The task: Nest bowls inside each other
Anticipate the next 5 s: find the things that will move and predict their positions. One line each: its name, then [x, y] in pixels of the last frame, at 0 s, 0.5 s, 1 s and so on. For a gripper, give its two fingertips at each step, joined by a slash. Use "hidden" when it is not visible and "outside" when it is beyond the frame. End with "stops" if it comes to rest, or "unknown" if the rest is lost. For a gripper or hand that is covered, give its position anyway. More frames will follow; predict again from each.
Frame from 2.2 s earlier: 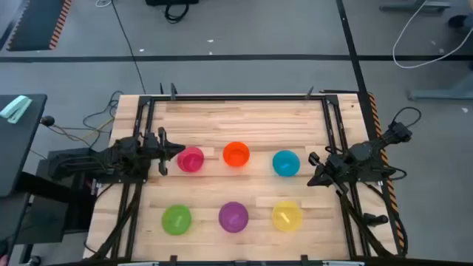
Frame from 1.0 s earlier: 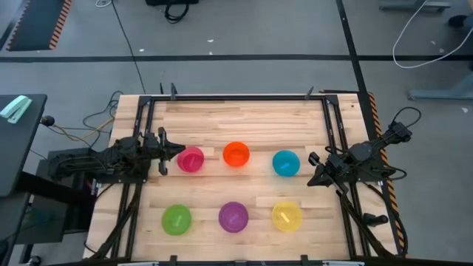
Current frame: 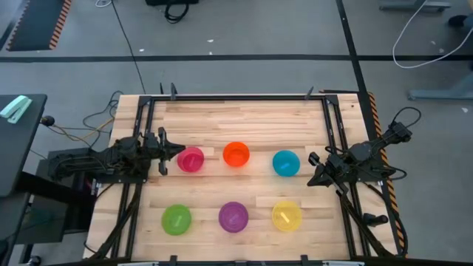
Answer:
robot's left gripper: [186, 147]/[186, 148] [186, 147]/[186, 148] [185, 145]/[185, 146] [184, 143]/[184, 144] [184, 143]/[184, 144] [173, 134]/[173, 139] [183, 130]/[183, 135] [190, 130]/[191, 133] [188, 132]/[189, 135] stops
robot's right gripper: [307, 185]/[307, 184] [307, 185]/[307, 184] [309, 186]/[308, 185] [309, 186]/[308, 185] [307, 179]/[306, 178] [317, 159]/[316, 157] [300, 150]/[300, 144] [295, 143]/[298, 138] [295, 148]/[298, 145] [294, 157]/[297, 154] [293, 157]/[296, 154]

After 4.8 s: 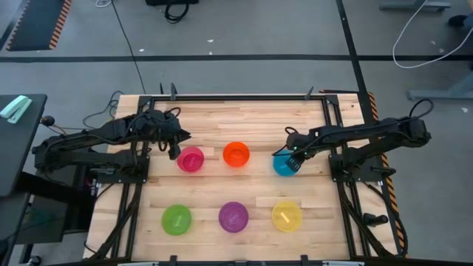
blue bowl: [286, 163] [290, 163] [290, 163] [290, 163] [289, 161] [282, 156] [264, 147] [245, 146] [241, 148] [241, 151] [243, 154]
robot's left gripper: [191, 134]/[191, 136] [191, 134]/[192, 136] [191, 134]/[192, 136] [191, 134]/[192, 136] [190, 135]/[191, 137] [182, 140]/[183, 141] [181, 151]/[182, 154] [180, 160]/[182, 164] [179, 150]/[182, 154] [182, 144]/[184, 147] [185, 148]/[187, 151]
robot's right gripper: [293, 158]/[296, 155] [293, 154]/[297, 151] [297, 152]/[300, 149] [297, 155]/[300, 151] [293, 153]/[293, 153] [289, 148]/[289, 148] [271, 136]/[271, 136] [250, 136]/[250, 136] [247, 136]/[247, 136] [246, 140]/[246, 140] [248, 144]/[248, 144]

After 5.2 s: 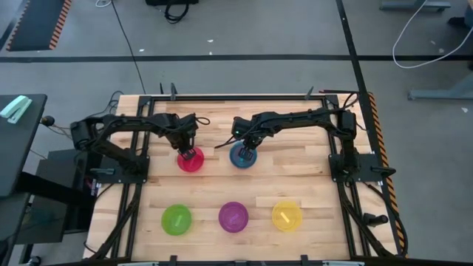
pink bowl: [191, 160] [192, 156] [193, 152] [201, 146] [214, 149] [226, 151] [237, 152] [240, 155] stops
robot's left gripper: [185, 149]/[187, 151] [187, 146]/[187, 147] [188, 144]/[188, 144] [197, 136]/[197, 136] [212, 138]/[212, 139] [219, 142]/[219, 142] [237, 141]/[237, 141] [238, 142]/[238, 142] [239, 144]/[239, 144] [239, 148]/[239, 148] [241, 151]/[241, 151]
robot's right gripper: [249, 145]/[249, 145] [248, 147]/[248, 147] [245, 148]/[247, 145] [248, 147]/[249, 144] [257, 145]/[258, 141] [272, 150]/[274, 146] [287, 160]/[289, 157] [289, 168]/[290, 165] stops

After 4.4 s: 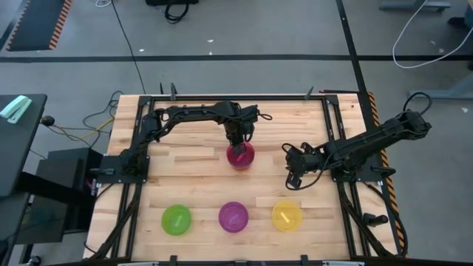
blue bowl: [241, 154] [241, 156] [241, 158] [242, 160] [241, 164] [241, 168] [240, 169] stops
orange bowl: [241, 157] [241, 159] [241, 160] [242, 162] [241, 165] [241, 169] [240, 170] stops
pink bowl: [240, 154] [241, 156] [241, 158] [242, 160] [241, 163] [241, 166] [241, 167] [239, 170] stops
robot's left gripper: [238, 145]/[239, 146] [241, 150]/[241, 151] [241, 151]/[241, 151] [241, 147]/[242, 149] [240, 152]/[240, 153] [240, 156]/[240, 156] [242, 155]/[242, 155] [239, 159]/[240, 160] [238, 162]/[238, 164] [238, 160]/[238, 163] [238, 157]/[238, 158]

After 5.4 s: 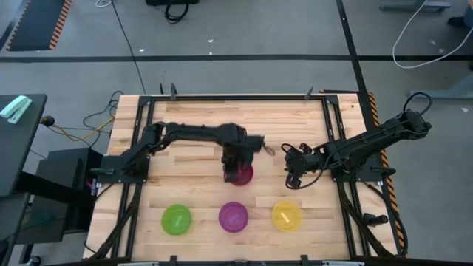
robot's left gripper: [230, 172]/[230, 174] [214, 196]/[214, 198] [199, 211]/[199, 212] [191, 220]/[191, 221] [192, 226]/[193, 226] [203, 217]/[204, 218] [198, 213]/[199, 213] [199, 219]/[201, 219] [192, 218]/[194, 218] stops
robot's right gripper: [285, 170]/[286, 166] [287, 178]/[288, 174] [288, 179]/[289, 176] [288, 180]/[289, 176] [290, 187]/[291, 183] [297, 198]/[296, 193] [307, 207]/[305, 202] [316, 208]/[313, 203] stops

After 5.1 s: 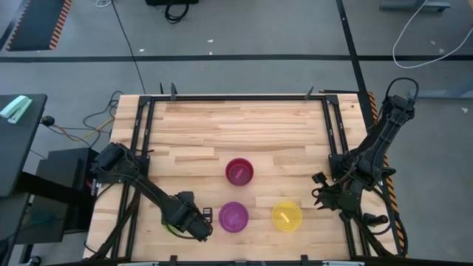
green bowl: [177, 218] [175, 217] [176, 214] [185, 198] [210, 177] [228, 162] [233, 163] [233, 167] [231, 170] stops
robot's left gripper: [189, 218]/[192, 218] [188, 216]/[189, 216] [191, 214]/[191, 214] [201, 199]/[201, 199] [223, 179]/[223, 179] [242, 163]/[242, 163] [245, 169]/[245, 169] [249, 175]/[249, 175] [242, 178]/[242, 178] [241, 182]/[243, 183] [246, 193]/[247, 193]
robot's right gripper: [318, 209]/[315, 205] [318, 209]/[315, 205] [318, 208]/[315, 204] [318, 202]/[315, 198] [318, 197]/[317, 193] [317, 198]/[316, 194] [316, 197]/[315, 193] [315, 197]/[314, 193] [315, 197]/[313, 193] [315, 198]/[314, 194] [314, 205]/[312, 200]

